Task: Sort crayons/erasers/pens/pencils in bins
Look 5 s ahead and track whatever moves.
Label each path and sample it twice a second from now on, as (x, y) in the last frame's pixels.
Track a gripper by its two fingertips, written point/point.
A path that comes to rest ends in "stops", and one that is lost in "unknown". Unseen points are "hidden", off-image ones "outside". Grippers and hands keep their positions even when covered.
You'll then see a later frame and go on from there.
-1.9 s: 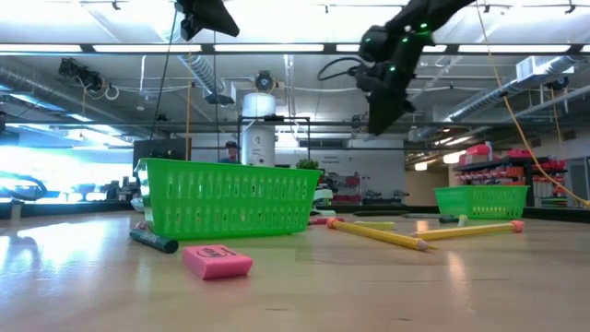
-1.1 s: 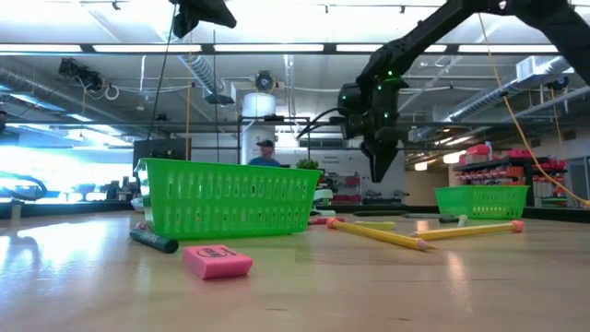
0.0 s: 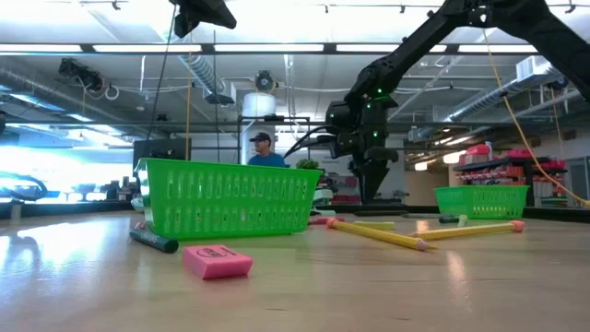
black pen: (381, 213) (381, 213) (383, 209) (392, 188) (419, 144) (442, 150) (457, 184) hidden hidden hidden hidden
robot's left gripper: (236, 27)/(237, 25) (236, 28)/(237, 25) (236, 27)/(237, 26) (236, 27)/(237, 26) (239, 28)/(239, 26) (238, 28)/(239, 26) (237, 31)/(237, 30) (237, 31)/(237, 30) (238, 31)/(239, 29) (244, 19)/(245, 17) (248, 12)/(249, 10)
robot's right gripper: (366, 203)/(363, 203) (373, 217)/(369, 217) (372, 218)/(371, 218) (368, 185)/(369, 185) (405, 145)/(406, 146) (440, 154)/(442, 154) (452, 191)/(454, 191) (456, 196)/(461, 197) (447, 181)/(455, 182) (412, 159)/(418, 161) (401, 177)/(403, 178)

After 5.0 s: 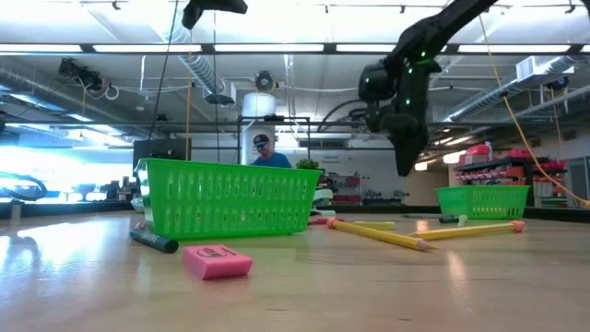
gray crayon: (422, 216) (422, 216) (422, 216) (422, 216) (422, 216) (421, 210) (373, 186) (312, 157) (252, 128) (238, 105) (238, 90)
robot's left gripper: (248, 12)/(249, 10) (247, 13)/(248, 11) (247, 14)/(248, 11) (247, 14)/(248, 12) (245, 16)/(246, 14) (245, 17)/(246, 15) (245, 17)/(246, 15) (241, 7)/(242, 6) (241, 0)/outside (229, 35)/(231, 32) (218, 59)/(231, 48)
robot's right gripper: (401, 177)/(403, 178) (408, 201)/(409, 202) (412, 215)/(412, 215) (415, 222)/(415, 221) (414, 221)/(415, 221) (410, 211)/(410, 211) (359, 174)/(360, 175) (280, 122)/(281, 124) (241, 110)/(243, 112) (238, 89)/(240, 92) (249, 89)/(250, 91)

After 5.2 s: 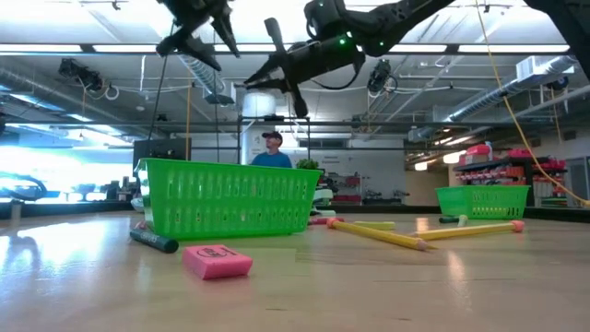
gray crayon: (239, 87) (239, 83) (241, 82) (240, 76) (238, 75) (228, 88) (205, 108) hidden hidden hidden hidden
robot's left gripper: (223, 72)/(240, 58) (231, 90)/(253, 76) (234, 98)/(257, 85) (237, 97)/(253, 87) (244, 93)/(248, 90) (233, 99)/(237, 96) (203, 111)/(207, 110) (191, 166)/(198, 165) (198, 179)/(198, 179) (221, 109)/(222, 108) (209, 62)/(210, 60)
robot's right gripper: (246, 84)/(247, 86) (248, 81)/(248, 84) (247, 76)/(248, 79) (242, 71)/(243, 74) (242, 71)/(242, 73) (241, 70)/(244, 81) (252, 83)/(257, 97) (257, 76)/(260, 92) (258, 71)/(261, 88) (267, 96)/(271, 111) (276, 76)/(280, 88)

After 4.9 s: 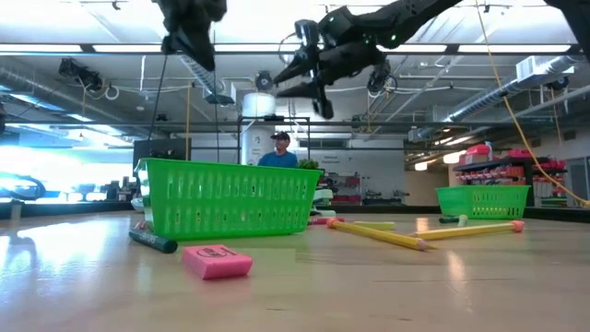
robot's left gripper: (213, 71)/(213, 70) (201, 41)/(202, 39) (194, 31)/(195, 29) (232, 50)/(234, 47) (265, 98)/(273, 91) (267, 154)/(276, 151) (250, 190)/(258, 188) (253, 196)/(259, 195) (253, 199)/(258, 198) (248, 217)/(253, 216) (259, 209)/(264, 209)
robot's right gripper: (274, 81)/(277, 94) (270, 81)/(275, 91) (272, 90)/(278, 98) (306, 53)/(311, 63) (344, 36)/(348, 45) (349, 32)/(352, 41) (350, 36)/(353, 44) (351, 41)/(354, 48) stops

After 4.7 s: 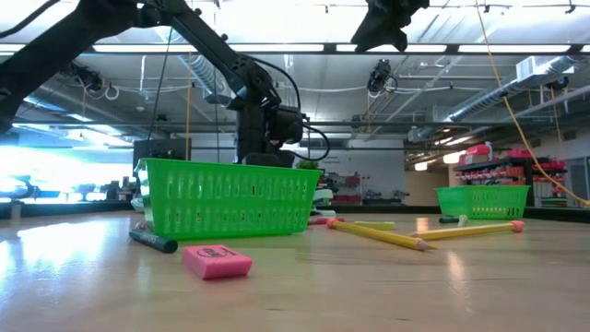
robot's left gripper: (249, 217)/(253, 216) (263, 207)/(267, 207) (261, 217)/(265, 217) (261, 217)/(264, 217) (262, 217)/(263, 217) (269, 192)/(270, 192) (287, 142)/(287, 142) (311, 125)/(317, 120) (313, 175)/(331, 166) (306, 209)/(322, 206) (306, 217)/(321, 215)
robot's right gripper: (352, 44)/(355, 51) (352, 44)/(355, 51) (352, 44)/(355, 51) (352, 44)/(355, 51) (352, 44)/(355, 51) (356, 35)/(359, 43) (380, 5)/(383, 15) outside/(366, 8) outside/(392, 4) outside outside

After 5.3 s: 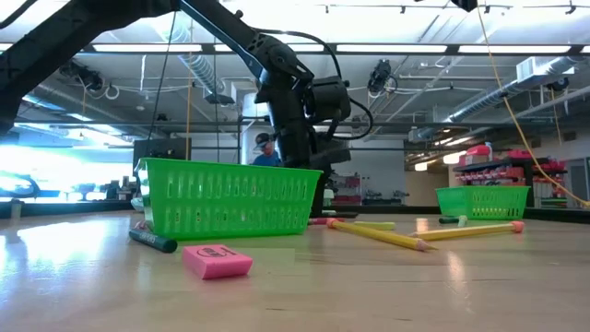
black pen: (324, 216) (320, 216) (318, 213) (320, 201) (324, 160) (347, 79) (368, 21) (369, 17) (370, 19) (372, 23) (420, 63)
robot's left gripper: (302, 221)/(316, 220) (301, 222)/(310, 222) (304, 223)/(306, 223) (306, 218)/(309, 218) (318, 161)/(318, 161) (352, 52)/(353, 51) (365, 20)/(365, 19) (367, 15)/(367, 14) (367, 15)/(367, 14) (368, 16)/(368, 13) (340, 47)/(346, 35)
robot's right gripper: outside/(414, 0) outside/(418, 4) outside/(418, 4) outside/(418, 5) outside/(423, 10) outside/(408, 14) (369, 4)/(380, 23) (361, 12)/(372, 30) (363, 17)/(366, 22) (364, 19)/(366, 22) (414, 64)/(417, 66)

